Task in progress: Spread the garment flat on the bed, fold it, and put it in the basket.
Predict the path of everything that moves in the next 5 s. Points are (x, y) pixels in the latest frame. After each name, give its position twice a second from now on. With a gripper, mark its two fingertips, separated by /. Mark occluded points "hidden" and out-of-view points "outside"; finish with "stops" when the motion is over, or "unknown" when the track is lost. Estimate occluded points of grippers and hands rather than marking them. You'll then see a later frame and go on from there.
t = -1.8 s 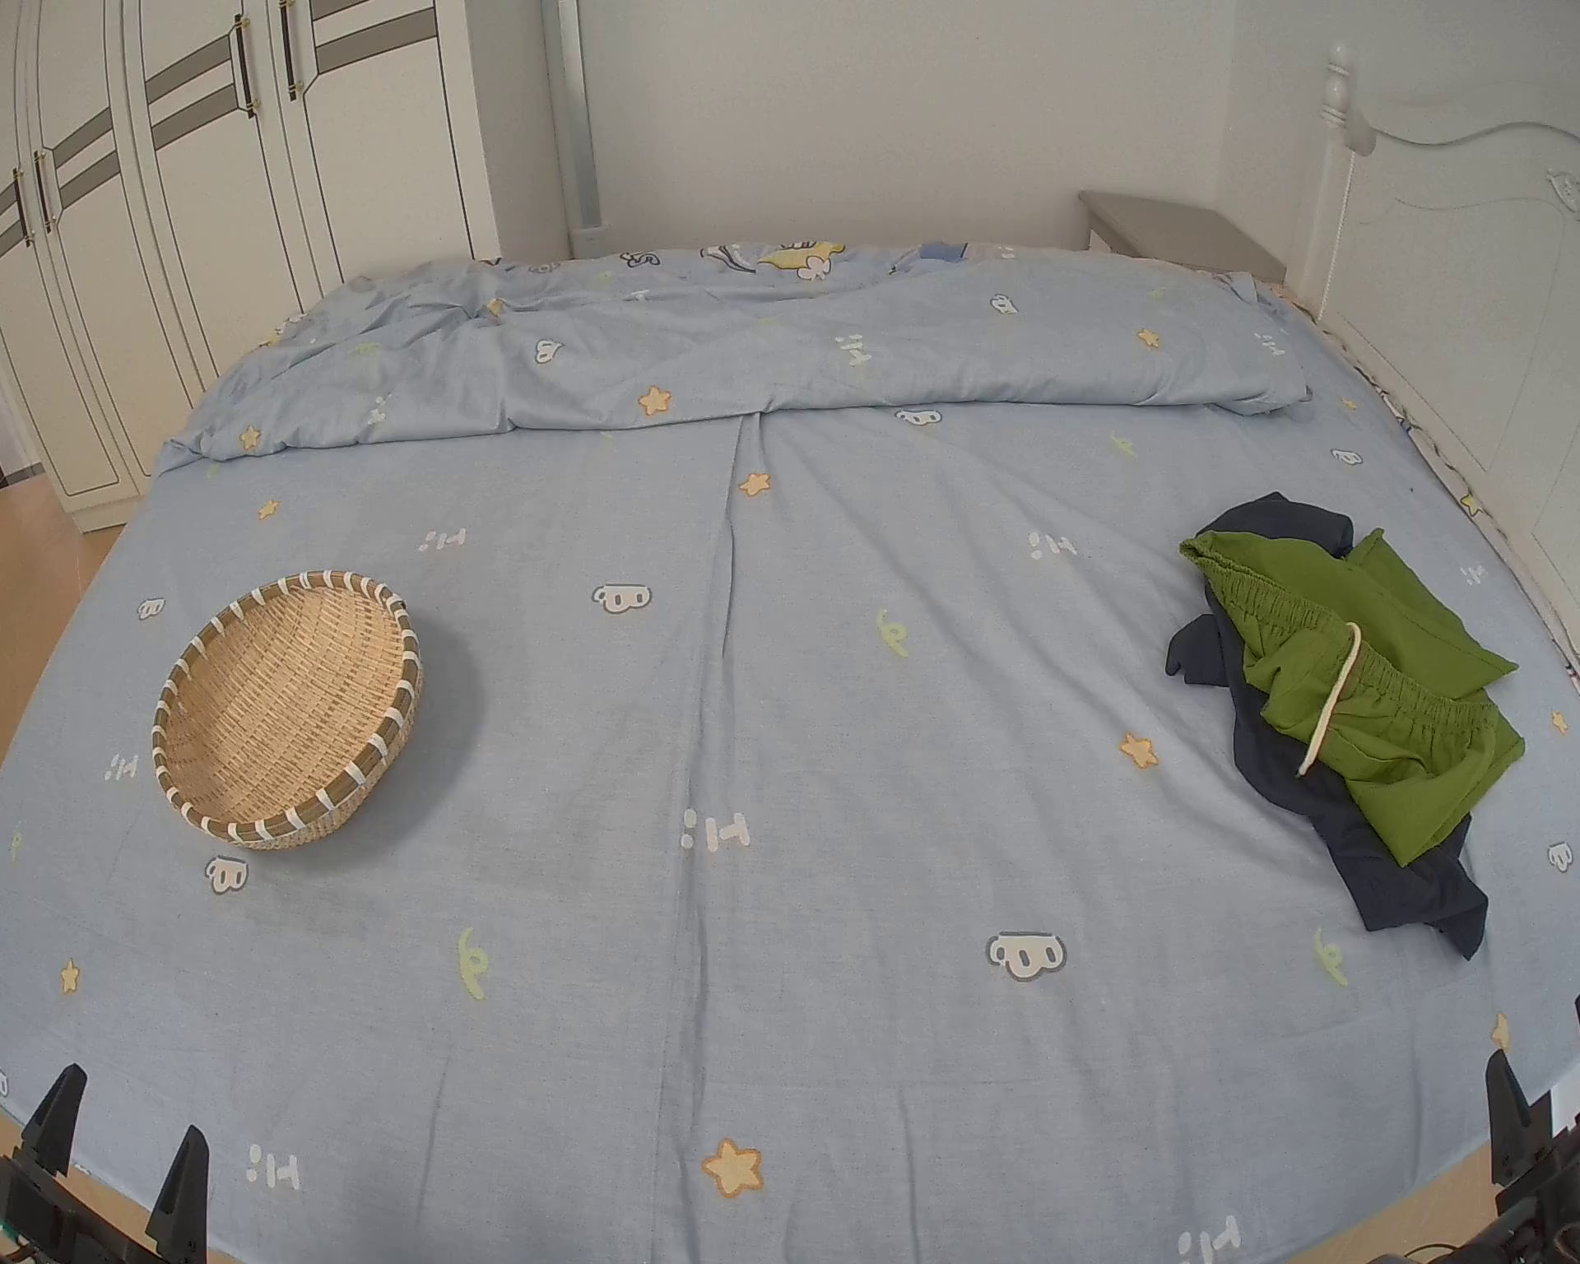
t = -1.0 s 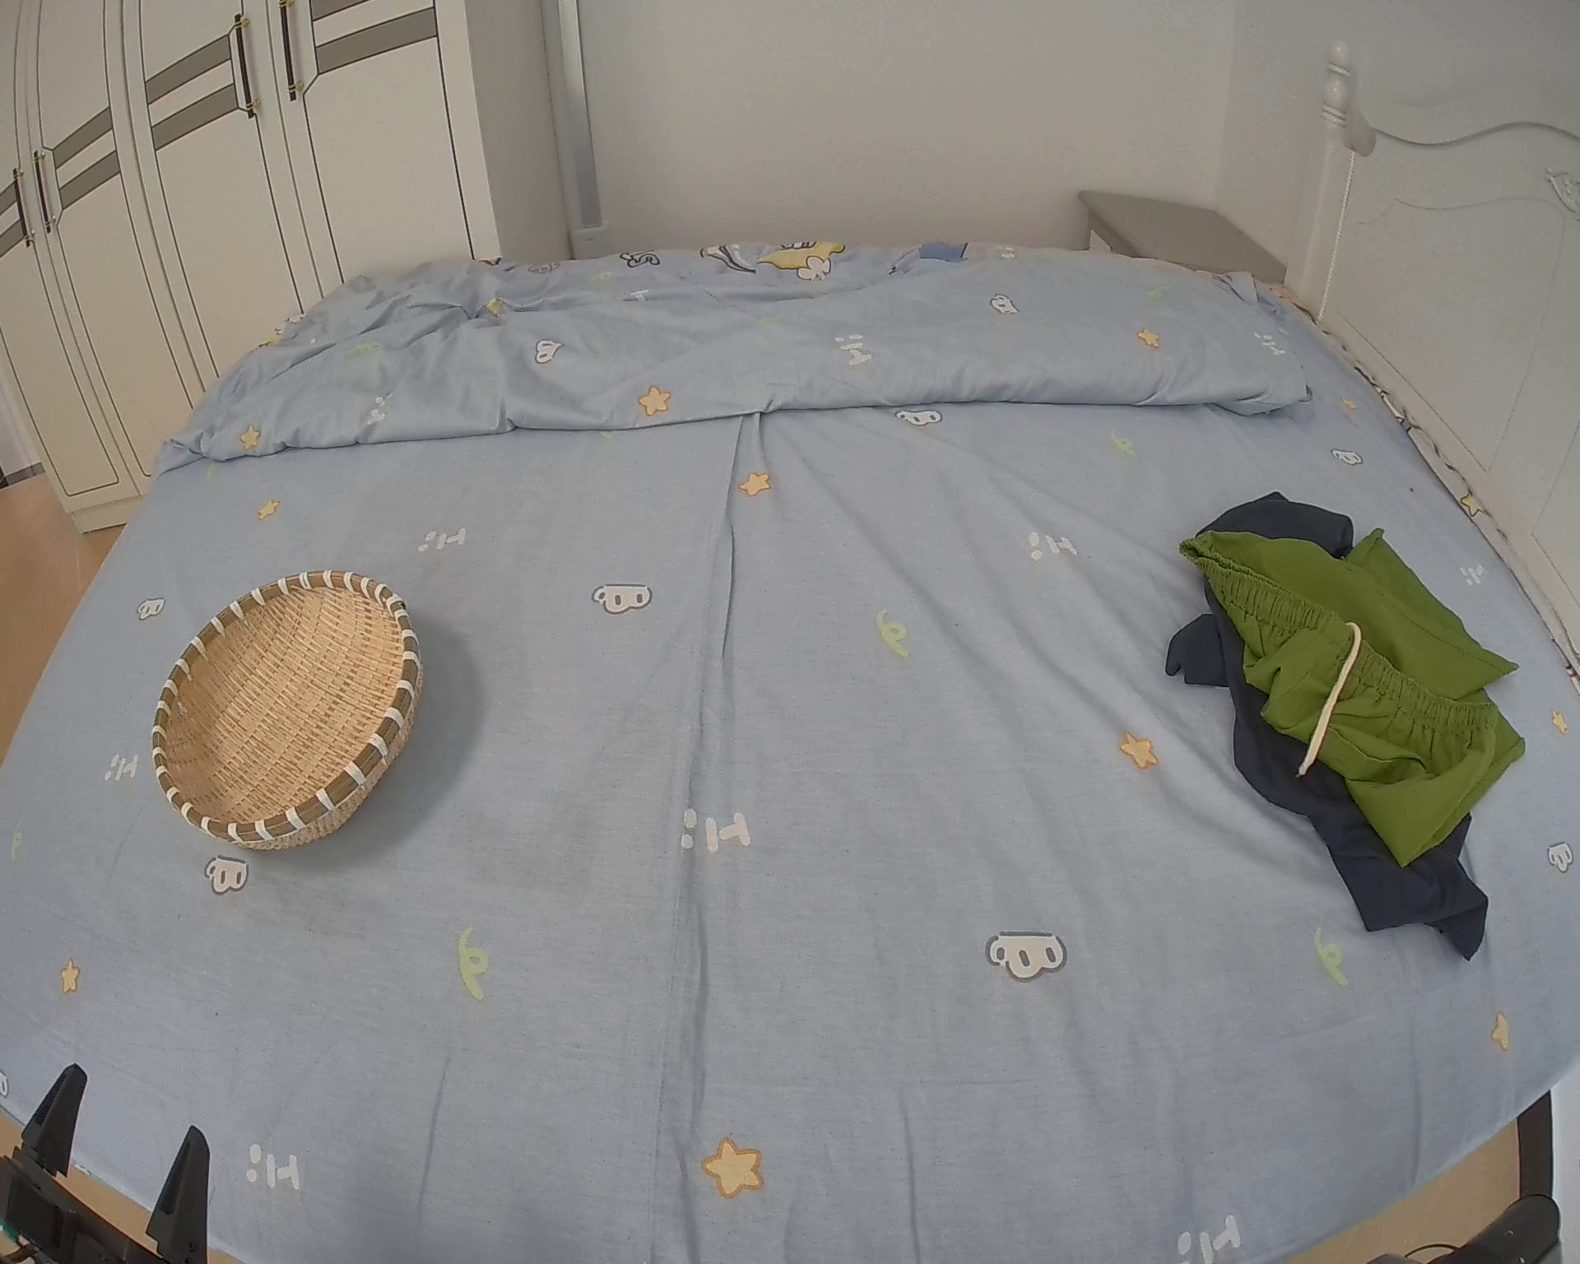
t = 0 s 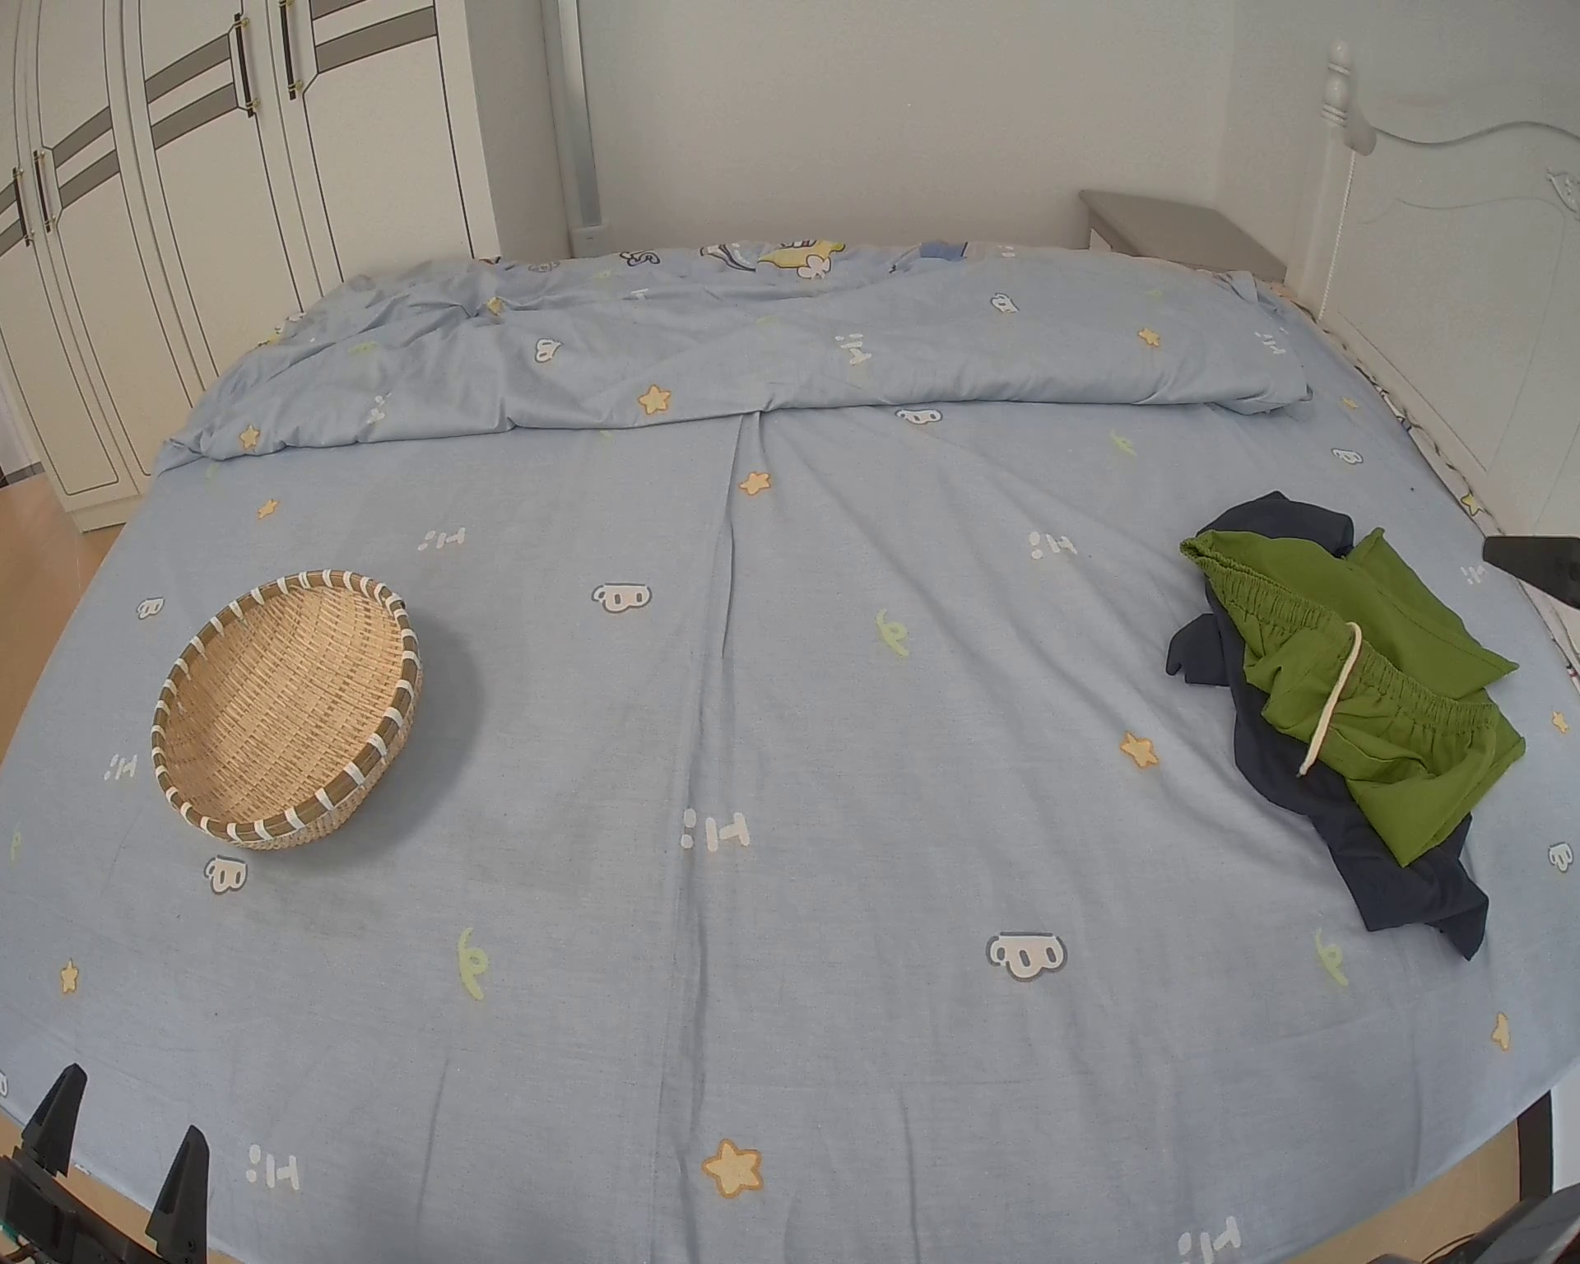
green drawstring shorts: (1370, 679) (1370, 679) (1370, 679) (1370, 679) (1370, 679) (1370, 679) (1370, 679) (1370, 676) (1366, 664) (1340, 659) (1284, 667)
robot's right gripper: (1473, 557)/(1548, 581) (1387, 559)/(1471, 581) (1311, 602)/(1391, 621) (1292, 598)/(1368, 619) (1273, 640)/(1348, 660) (1277, 606)/(1352, 627) (1249, 640)/(1326, 658) (1286, 654)/(1294, 656) (1259, 636)/(1268, 638) (1201, 583)/(1211, 586) (1096, 569)/(1108, 571)

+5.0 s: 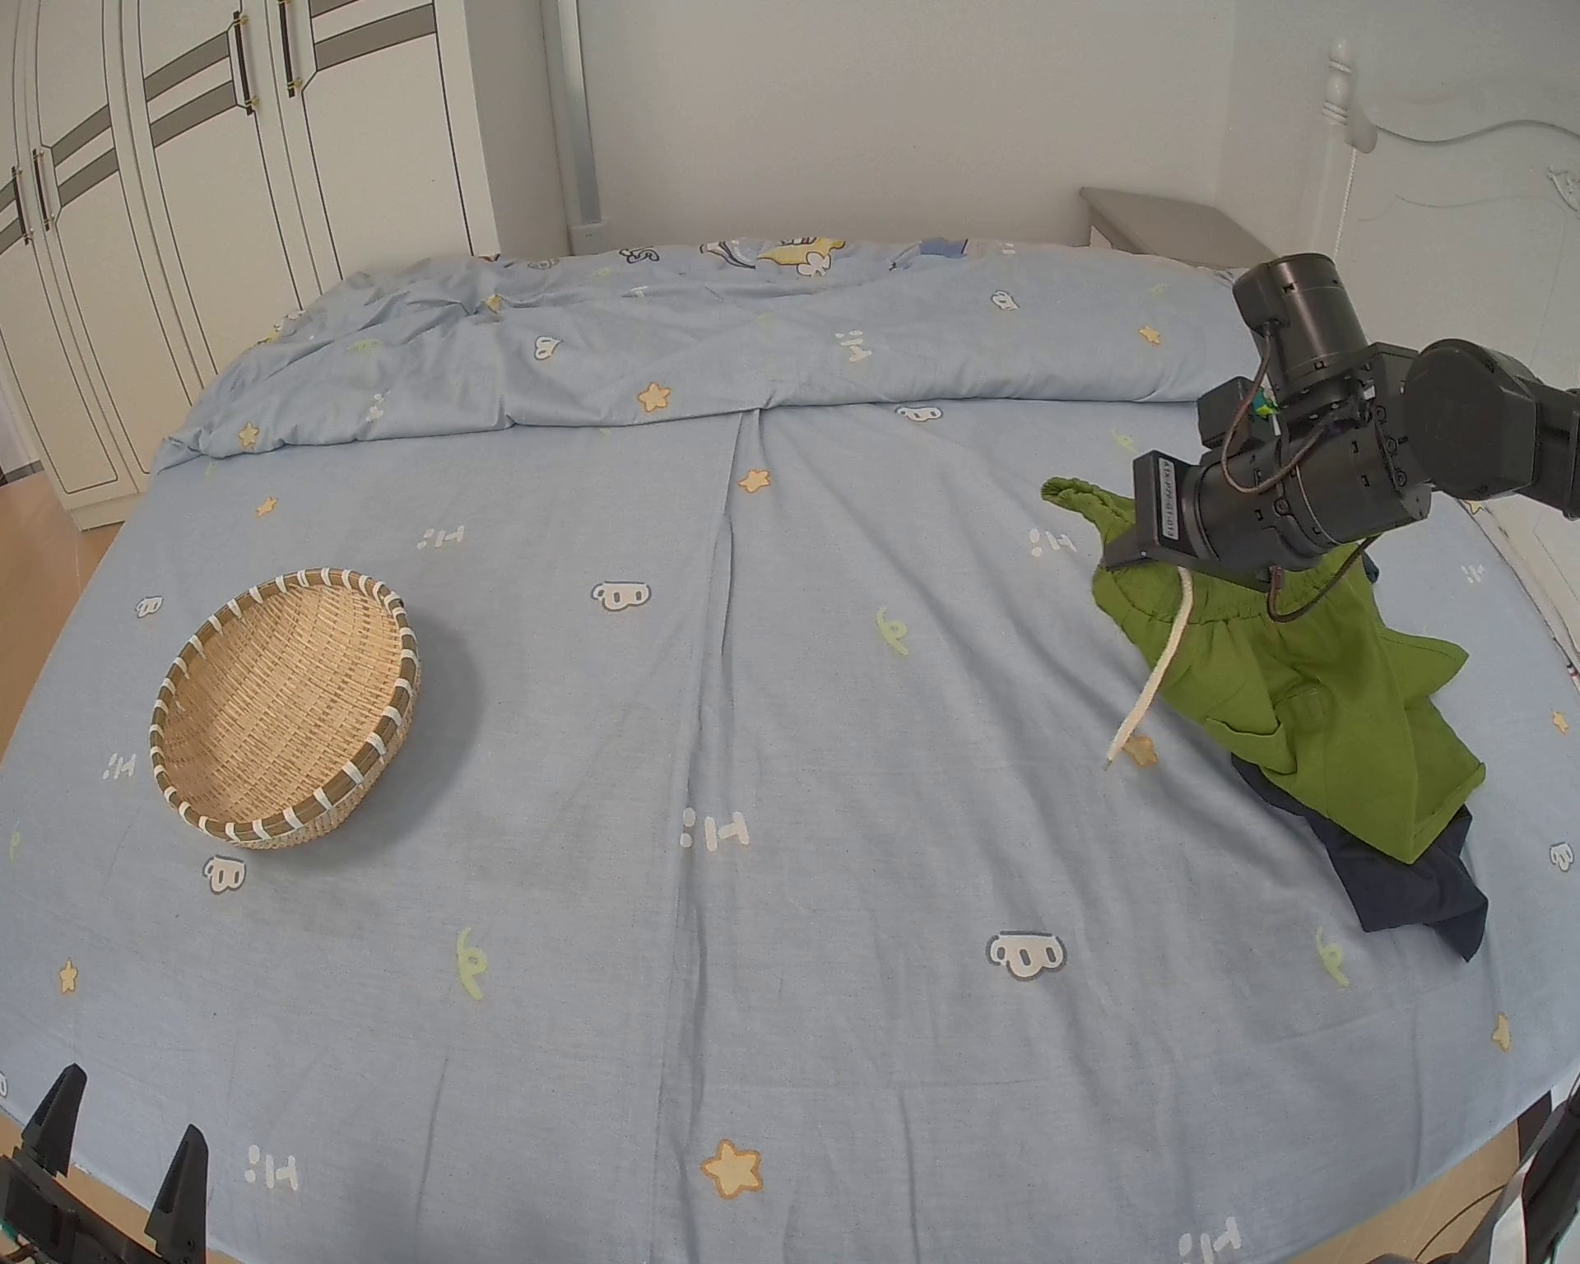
green drawstring shorts: (1284, 667) (1185, 689) (1081, 790) (1048, 824) (1014, 857) stops
robot's right gripper: (1096, 569)/(1108, 571) (938, 551)/(953, 555) (766, 708)/(783, 710) (687, 821)/(705, 822) (653, 860)/(745, 863) (737, 884)/(898, 888) (880, 774)/(1013, 802) (798, 845)/(942, 885) (611, 923)/(791, 962) (667, 914)/(833, 901) (890, 763)/(1009, 711)

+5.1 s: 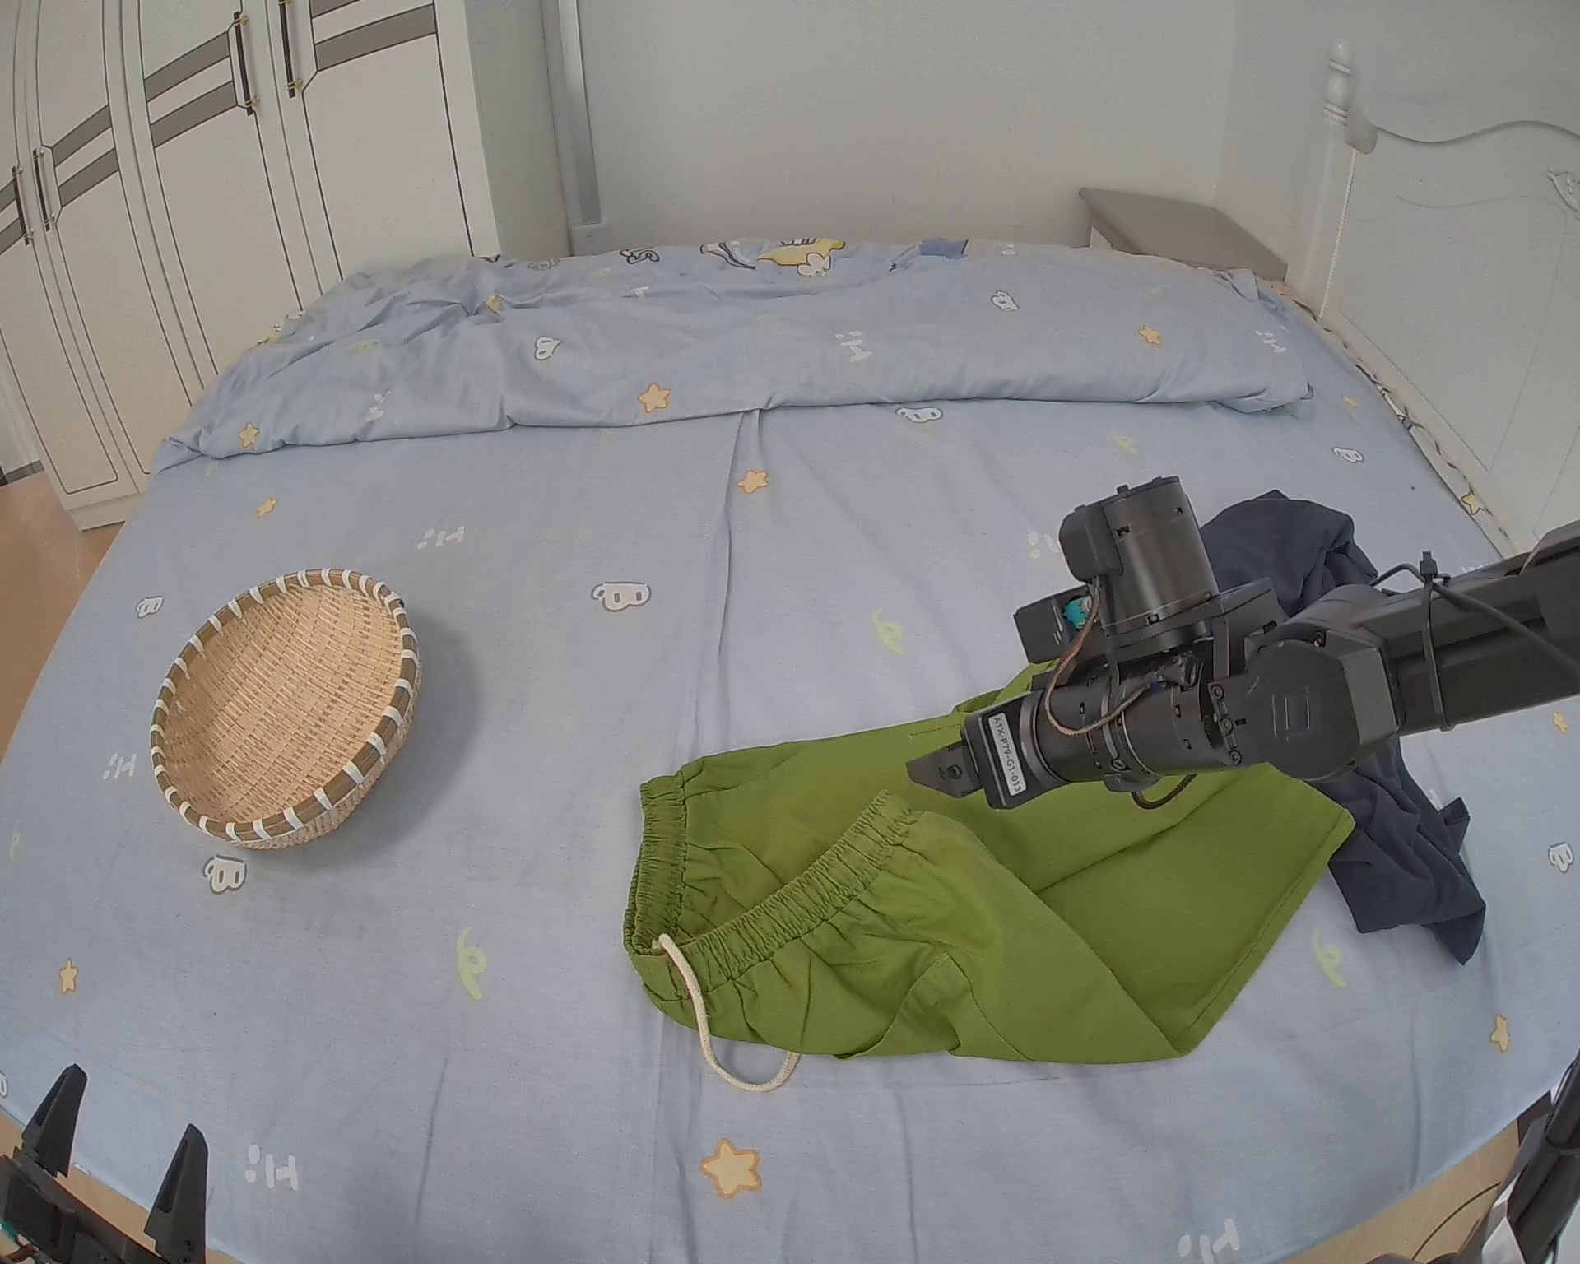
green drawstring shorts: (1007, 866) (1007, 866) (1007, 866) (1001, 868) (972, 879) (940, 903) (930, 924) (933, 939) (935, 953) stops
robot's left gripper: (74, 1060)/(183, 1121) (73, 1060)/(183, 1121) (73, 1060)/(183, 1121) (73, 1060)/(183, 1121) (73, 1060)/(183, 1121) (73, 1060)/(183, 1121) (73, 1060)/(183, 1121) (73, 1060)/(183, 1121) (74, 1060)/(184, 1122) (45, 1037)/(141, 1109) (66, 982)/(38, 1012)
robot's right gripper: (908, 776)/(1025, 722) (890, 829)/(1004, 771) (891, 879)/(951, 843) (878, 909)/(884, 905) (820, 1115)/(825, 1109) (736, 1195)/(740, 1189) (731, 1228)/(735, 1222) (737, 1228)/(749, 1213) outside/(793, 1135) (821, 1029)/(947, 914) (992, 857)/(1100, 802)

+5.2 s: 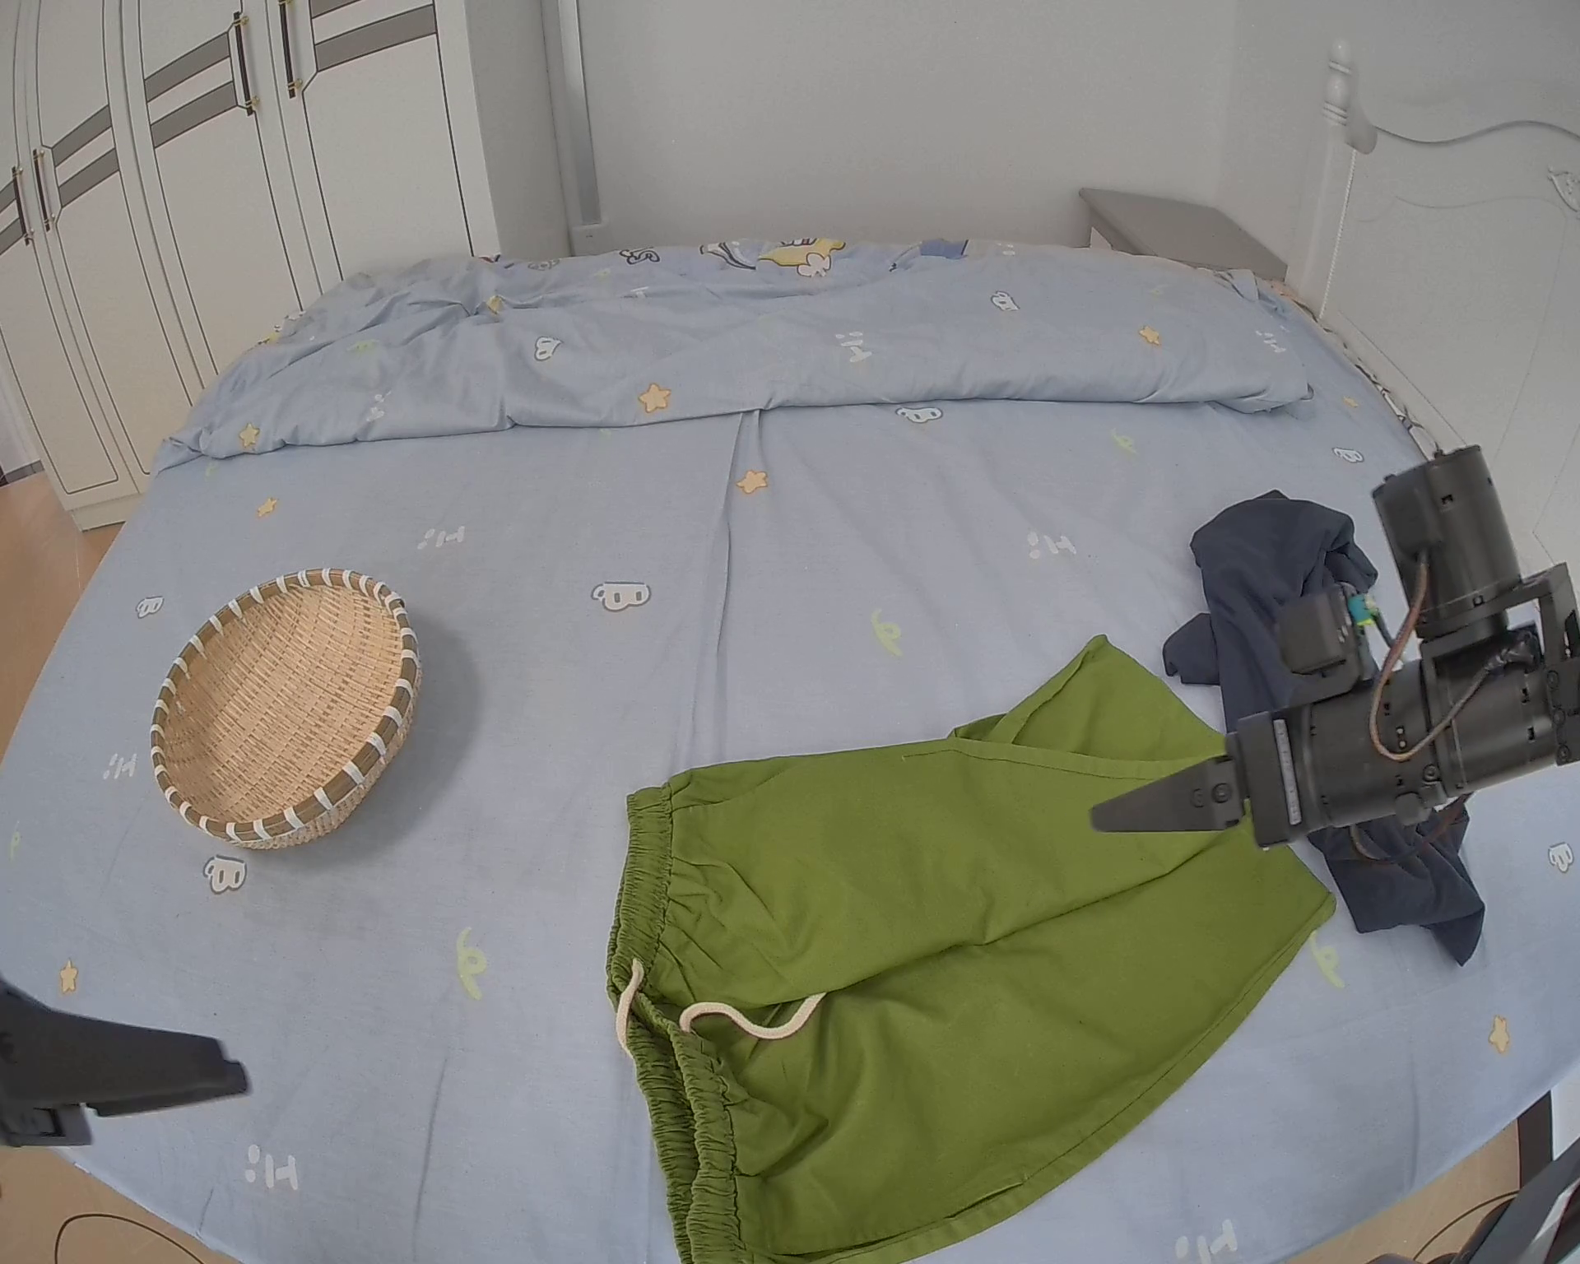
green drawstring shorts: (936, 955) (936, 955) (936, 955) (936, 955) (936, 955) (933, 946) (921, 935) (892, 940) stops
robot's left gripper: (226, 1051)/(192, 1032) (484, 1161)/(568, 1160) (586, 1155)/(701, 1164) (643, 1142)/(773, 1155) (684, 1184)/(807, 1191) (746, 1207)/(757, 1207) (604, 1102)/(613, 1101) (536, 1098)/(544, 1096) (519, 1078)/(527, 1075) stops
robot's right gripper: (1088, 826)/(1181, 796) (1235, 894)/(1306, 877) (1269, 890)/(1332, 876) (1267, 888)/(1330, 874) (1266, 889)/(1329, 876) (1267, 887)/(1329, 874) (1264, 887)/(1319, 889) (1249, 941)/(1306, 960) (1210, 959)/(1273, 973) (1176, 954)/(1236, 970) (1171, 964)/(1227, 981)

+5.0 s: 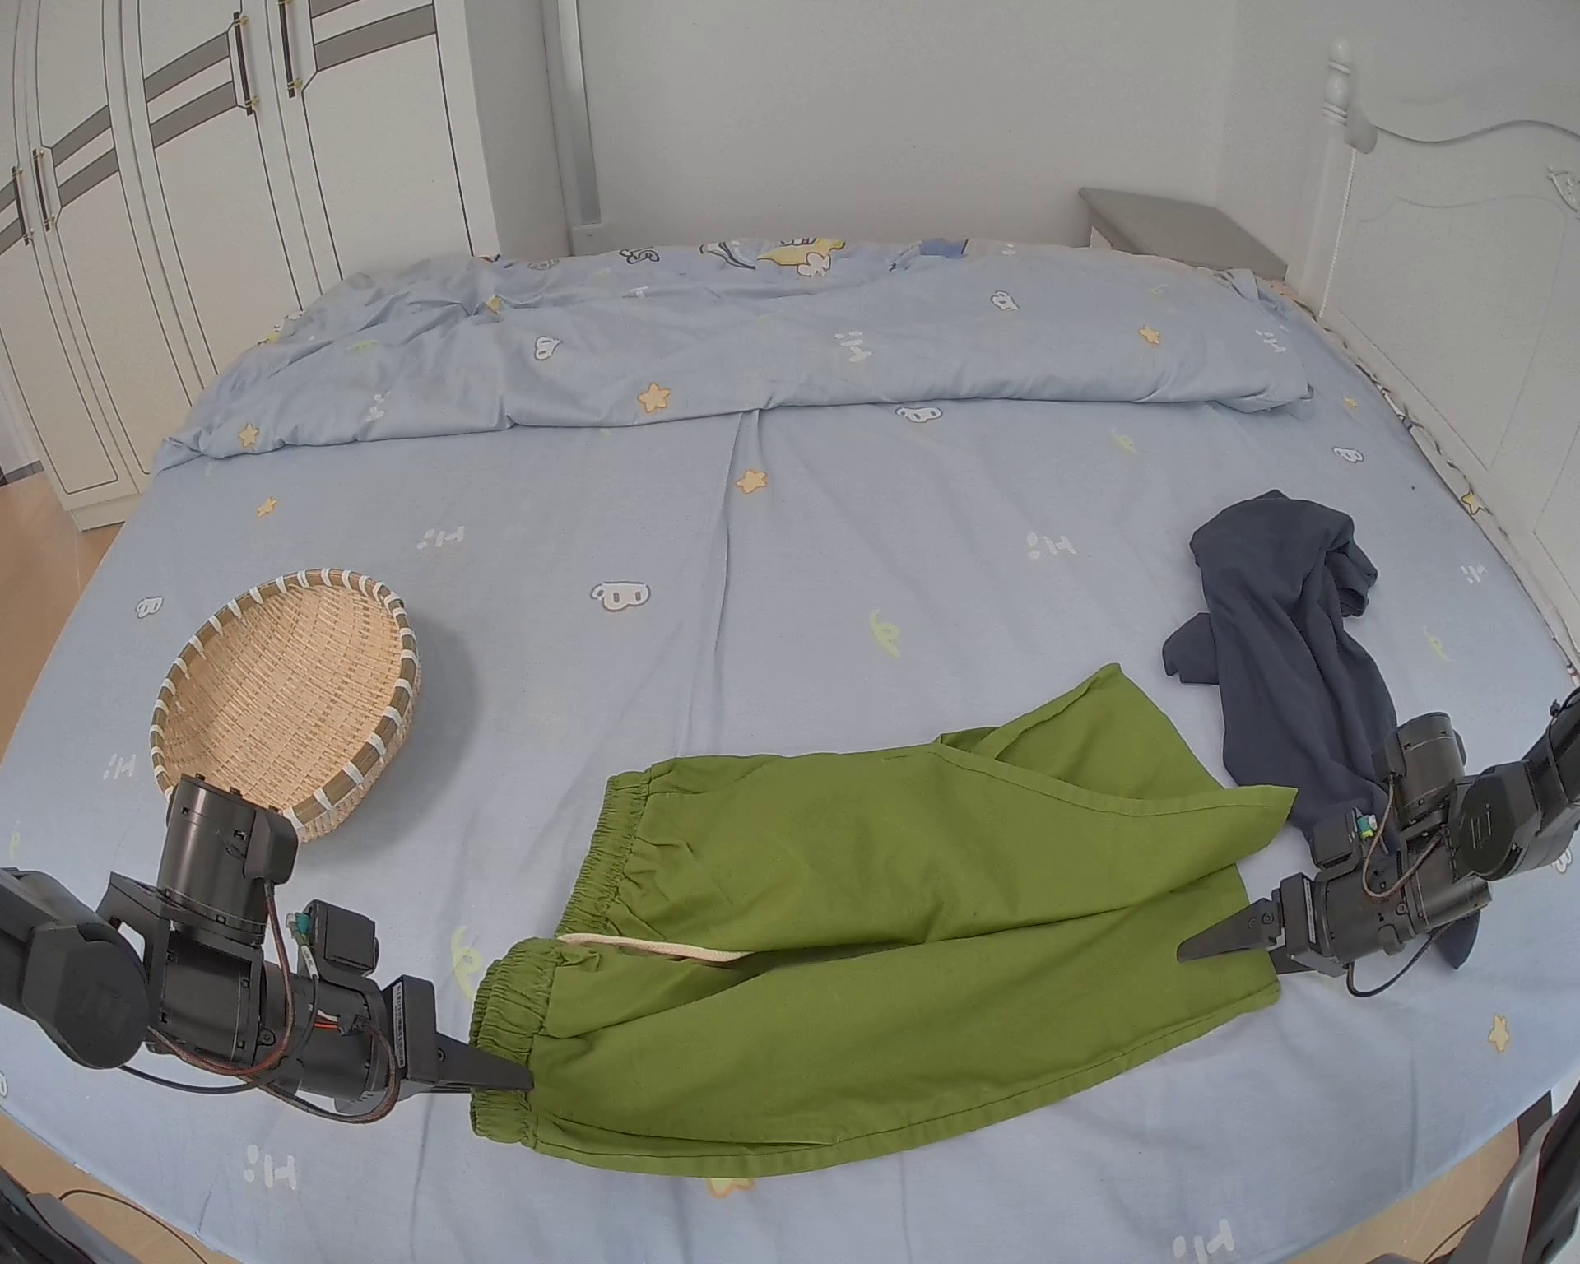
green drawstring shorts: (884, 936) (884, 936) (884, 936) (884, 936) (879, 953) (872, 997) (876, 1010) stops
robot's left gripper: (514, 1068)/(521, 1066) (511, 1064)/(517, 1061) (511, 1068)/(518, 1065) (511, 1068)/(518, 1065) (469, 1050)/(475, 1048) (442, 1105)/(447, 1103) (445, 1132)/(456, 1130) (399, 1103)/(468, 1088) (366, 850)/(423, 823) (503, 770)/(557, 748) (570, 801)/(626, 792)
robot's right gripper: (1171, 964)/(1227, 981) (1176, 962)/(1229, 981) (1180, 955)/(1232, 974) (1209, 959)/(1212, 961) (1220, 998)/(1223, 999) (1244, 1092)/(1247, 1092) (1249, 1097)/(1252, 1097) (1227, 1093)/(1293, 1090) (1281, 1019)/(1343, 1007) (1303, 993)/(1364, 975) (1309, 990)/(1370, 971)

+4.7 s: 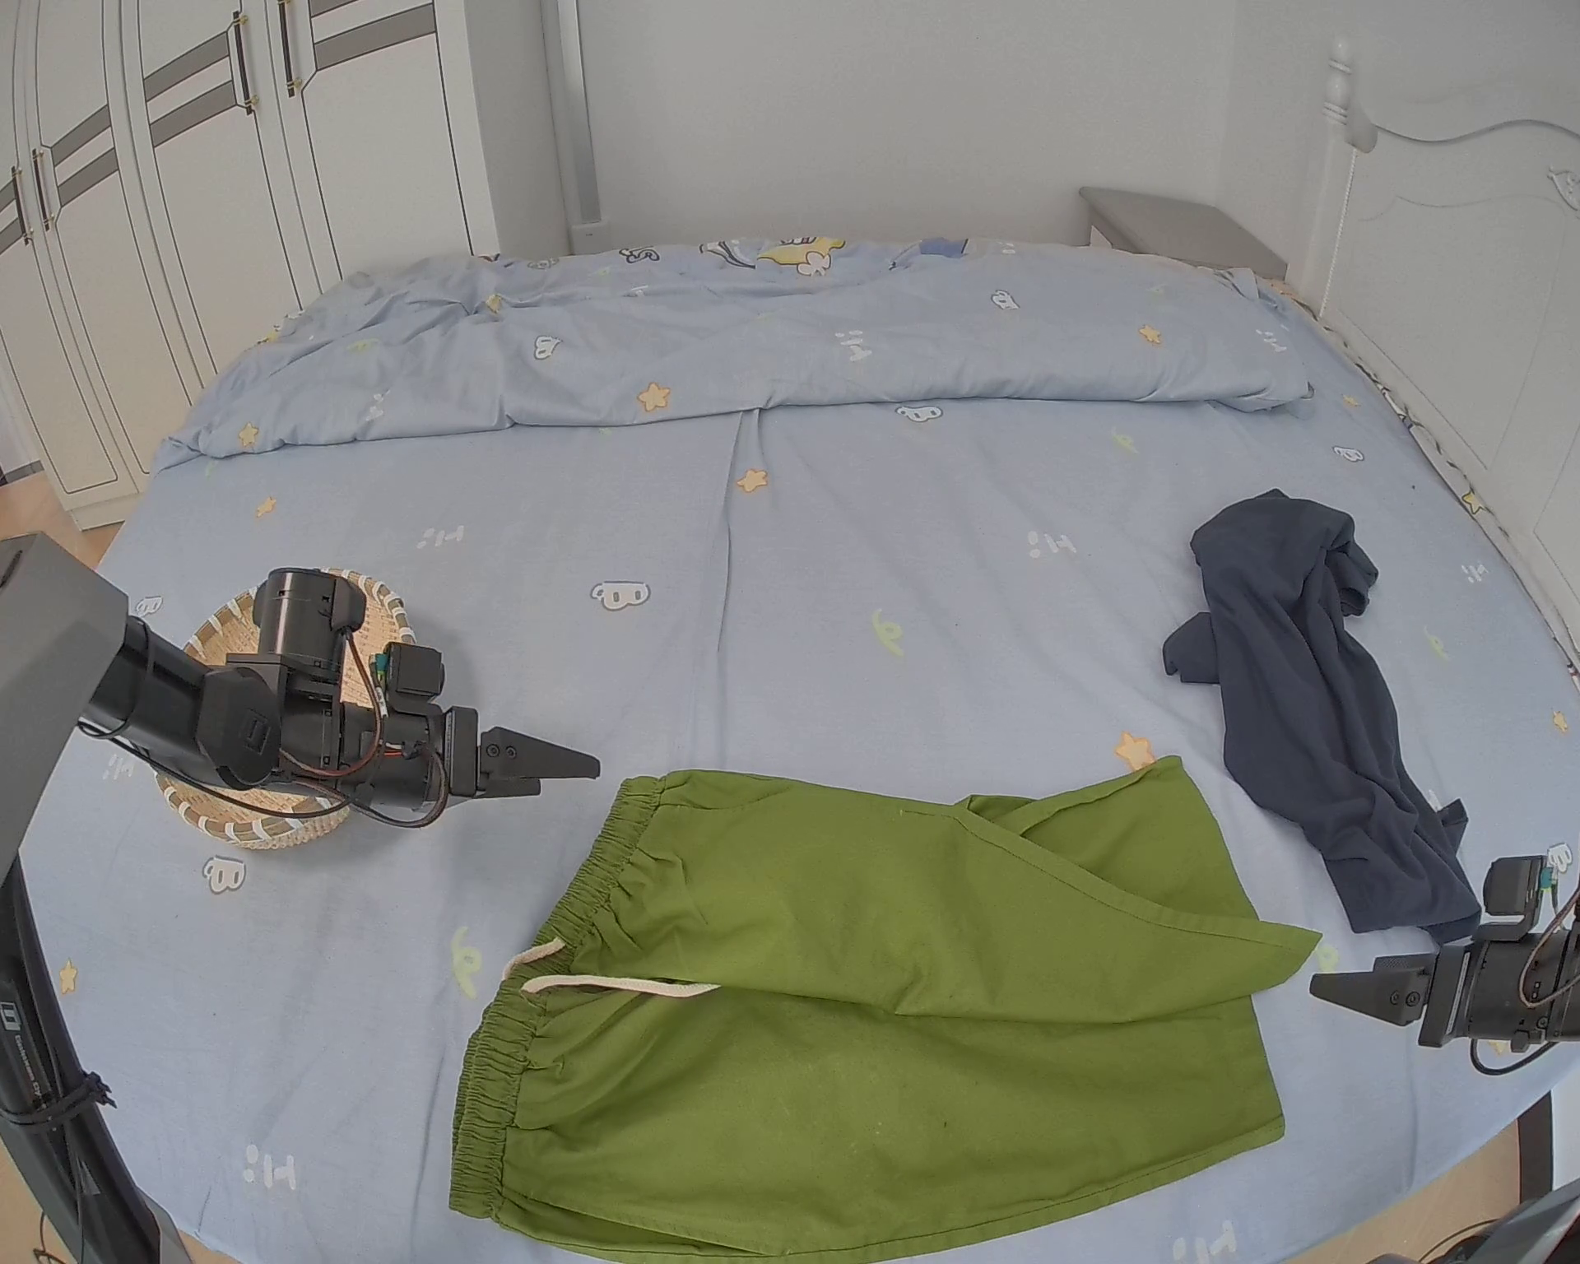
robot's left gripper: (532, 774)/(586, 757) (591, 818)/(650, 815) (606, 817)/(667, 819) (633, 827)/(670, 828) (633, 830)/(638, 830) (612, 818)/(617, 818) (614, 817)/(619, 817) (614, 817)/(619, 817) (613, 814)/(618, 814) (608, 808)/(613, 808) (566, 766)/(571, 766)
robot's right gripper: (1306, 989)/(1367, 971) (1310, 993)/(1371, 974) (1313, 1002)/(1373, 981) (1314, 1001)/(1374, 980) (1313, 1003)/(1374, 983) (1297, 947)/(1367, 934) (1228, 911)/(1291, 908) (1215, 922)/(1277, 920) (1209, 931)/(1252, 927) (1234, 928)/(1238, 928) (1253, 900)/(1257, 899)

